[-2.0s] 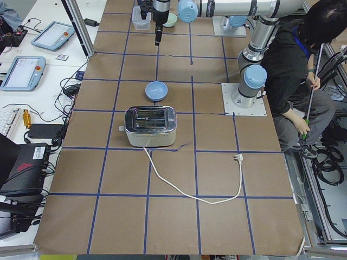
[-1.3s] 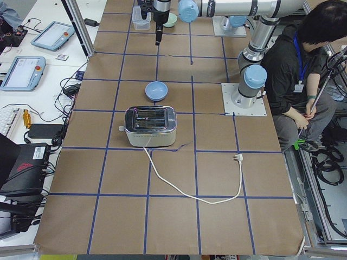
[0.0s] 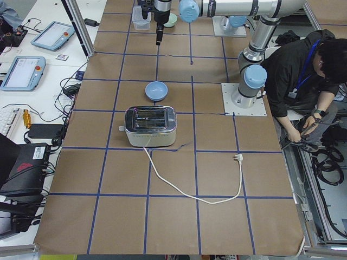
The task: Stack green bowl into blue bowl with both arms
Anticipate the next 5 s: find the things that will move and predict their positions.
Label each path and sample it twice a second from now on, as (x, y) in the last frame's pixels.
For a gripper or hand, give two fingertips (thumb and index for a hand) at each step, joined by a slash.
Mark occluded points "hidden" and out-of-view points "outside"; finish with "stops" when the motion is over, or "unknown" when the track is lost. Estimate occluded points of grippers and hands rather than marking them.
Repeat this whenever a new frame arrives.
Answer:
hand on the left: (301, 139)/(297, 142) (303, 141)/(300, 144) (305, 143)/(302, 145) stops
robot's left gripper: (159, 46)/(159, 36) (158, 46)/(158, 36) (158, 47)/(158, 36) (158, 47)/(158, 36) (158, 47)/(158, 36) (158, 47)/(158, 36) (158, 47)/(158, 36) (153, 64)/(154, 53) (148, 87)/(149, 76) (152, 101)/(152, 90) (156, 105)/(156, 97)
robot's right gripper: outside outside outside outside outside outside outside outside outside outside (165, 7)/(166, 1)

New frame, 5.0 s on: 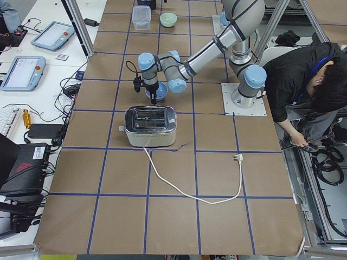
blue bowl: (156, 90) (155, 86) (155, 66) (155, 56) (154, 53) (154, 50) stops
green bowl: (169, 20) (169, 20) (169, 20) (168, 18) (166, 16) (165, 14) (161, 16) (156, 19) (151, 23) (149, 29) (148, 36)
robot's left gripper: (156, 105)/(156, 97) (156, 96)/(156, 95) (157, 78)/(157, 78) (157, 59)/(157, 58) (156, 57)/(155, 56) (157, 57)/(157, 55) (151, 53)/(149, 45) (151, 53)/(152, 44) (158, 53)/(159, 43) (160, 50)/(160, 39) (160, 49)/(161, 38)
robot's right gripper: (165, 6)/outside (168, 17)/(169, 11) (169, 20)/(170, 14) (169, 21)/(169, 19) (169, 19)/(169, 19) (166, 16)/(166, 15) (162, 11)/(162, 10) (156, 12)/(156, 11) (153, 22)/(154, 22) (151, 33)/(151, 33) (152, 38)/(152, 38)

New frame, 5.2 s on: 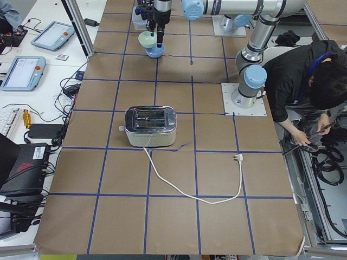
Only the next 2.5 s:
green bowl: (147, 40) (150, 42) (152, 44) (154, 46) stops
robot's right gripper: (153, 40)/(153, 39) (154, 42)/(155, 42) (151, 41)/(154, 37) (147, 21)/(152, 15) (156, 2)/outside outside

